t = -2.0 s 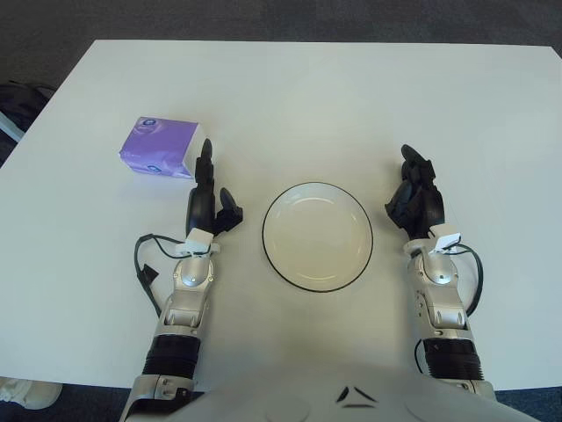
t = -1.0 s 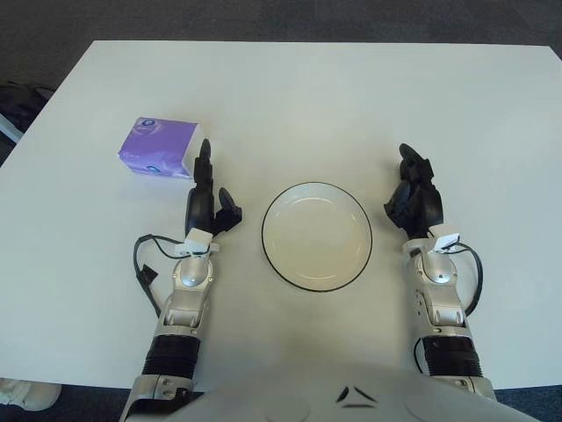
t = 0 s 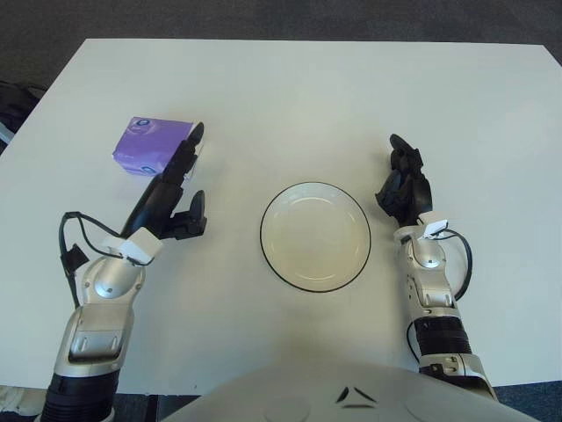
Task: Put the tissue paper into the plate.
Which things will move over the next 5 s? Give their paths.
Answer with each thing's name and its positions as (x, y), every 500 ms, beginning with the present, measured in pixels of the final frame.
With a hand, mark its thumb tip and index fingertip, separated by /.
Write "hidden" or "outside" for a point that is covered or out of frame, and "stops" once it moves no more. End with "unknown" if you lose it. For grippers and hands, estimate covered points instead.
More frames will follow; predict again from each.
left robot hand: (201, 192)/(201, 124) (198, 166)/(194, 71) (175, 150)/(173, 54) (153, 133)/(153, 37) (131, 125)/(134, 35) (117, 139)/(127, 70) (130, 159)/(148, 100) (138, 164)/(164, 107) (147, 161)/(176, 102) (155, 163)/(185, 103) (163, 167)/(194, 109)
right robot hand: (396, 171)/(393, 135) (394, 167)/(393, 130) (393, 164)/(391, 128) (391, 161)/(390, 126) (390, 157)/(390, 122) (390, 154)/(390, 120) stops

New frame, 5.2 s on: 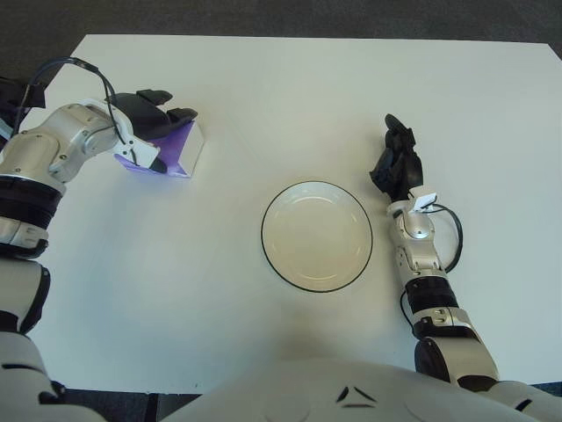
purple tissue pack: (158, 148) (162, 146) (161, 145) (156, 143) (152, 144) (153, 142) (156, 141) (188, 129) (240, 110) (268, 111) (290, 123)
left robot hand: (166, 170)/(197, 113) (174, 174)/(199, 120) (172, 173)/(197, 119) (169, 172)/(191, 119) (166, 172)/(182, 121) (166, 168)/(179, 119) (168, 168)/(182, 120) (197, 161)/(217, 109) (243, 148)/(273, 89) (263, 153)/(306, 91) (280, 166)/(333, 102)

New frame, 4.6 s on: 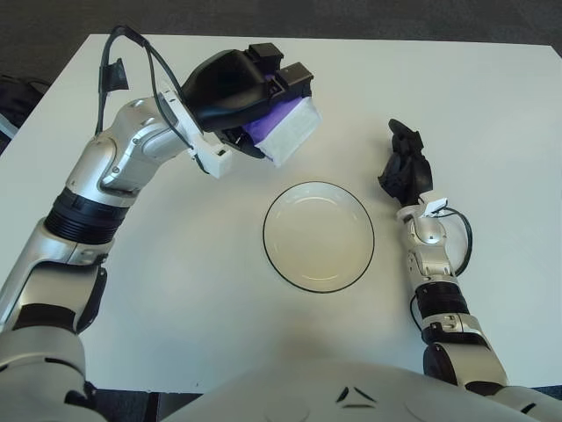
purple tissue pack: (270, 114) (295, 125) (316, 201) (322, 204) (328, 206) (328, 205) (332, 212) (324, 211) (317, 210) (317, 217) (321, 230)
left robot hand: (263, 156)/(309, 94) (284, 168)/(339, 104) (293, 239)/(358, 186) (299, 240)/(365, 191) (305, 241)/(371, 195) (307, 243)/(369, 190) (307, 250)/(372, 200) (297, 244)/(370, 189) (287, 238)/(368, 179) (286, 237)/(366, 176) (279, 233)/(356, 170)
right robot hand: (395, 155)/(393, 120) (396, 154)/(393, 120) (398, 153)/(396, 121) (394, 149)/(390, 118) (390, 146)/(385, 115) (389, 143)/(385, 113) (391, 141)/(385, 112) (389, 139)/(384, 110) (388, 138)/(383, 108) (388, 137)/(384, 108) (394, 135)/(389, 106)

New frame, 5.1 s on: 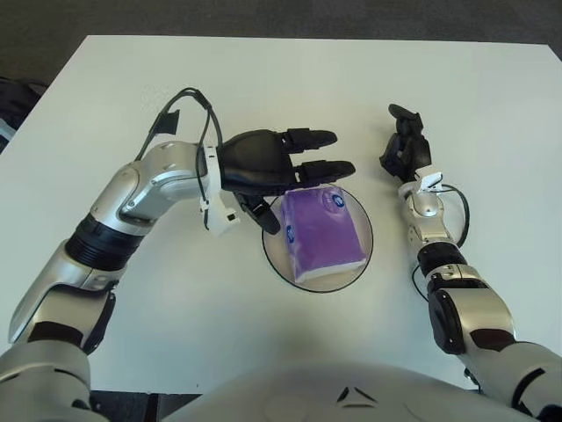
left robot hand: (277, 232)/(354, 169) (257, 224)/(331, 161) (244, 195)/(301, 125) (228, 140)/(250, 66) (215, 124)/(216, 62) (206, 140)/(204, 95) (202, 148)/(197, 112) (202, 151)/(196, 115) (204, 155)/(197, 117) (208, 160)/(199, 118) (210, 162)/(201, 119)
right robot hand: (396, 134)/(391, 105) (396, 143)/(392, 113) (394, 148)/(391, 118) (393, 149)/(391, 118) (393, 149)/(392, 117) (394, 151)/(392, 118) (394, 152)/(393, 119) stops

